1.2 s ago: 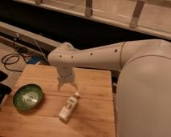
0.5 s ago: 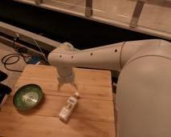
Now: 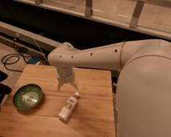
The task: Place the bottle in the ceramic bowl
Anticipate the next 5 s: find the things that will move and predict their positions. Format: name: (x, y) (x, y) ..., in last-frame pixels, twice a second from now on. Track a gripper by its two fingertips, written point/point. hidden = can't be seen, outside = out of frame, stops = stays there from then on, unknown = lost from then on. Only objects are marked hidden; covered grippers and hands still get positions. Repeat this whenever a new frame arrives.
robot's right gripper: (61, 89)/(77, 88) (61, 89)/(77, 88) (61, 89)/(77, 88) (63, 89)/(79, 88) (63, 90)/(79, 89) (63, 95)/(79, 94) (63, 95)/(79, 94) (64, 99)/(79, 98) (62, 103)/(78, 102) (64, 106)/(76, 105) (68, 105)/(70, 104)

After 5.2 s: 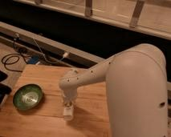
white labeled plastic bottle: (69, 107) (62, 99) (56, 92) (47, 93) (41, 95) (37, 96) (36, 95) (33, 93) (31, 92) stops
robot's right gripper: (69, 104)/(70, 104) (69, 97)/(70, 97) (57, 88)/(58, 87) (45, 90)/(47, 90) (40, 91)/(41, 91) (35, 92)/(37, 91) (35, 92)/(36, 91) (30, 89)/(32, 89) (29, 90)/(30, 89) (24, 92)/(33, 88) (20, 93)/(38, 85)

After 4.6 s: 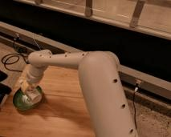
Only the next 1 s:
white labeled plastic bottle: (31, 92) (32, 93) (32, 97)

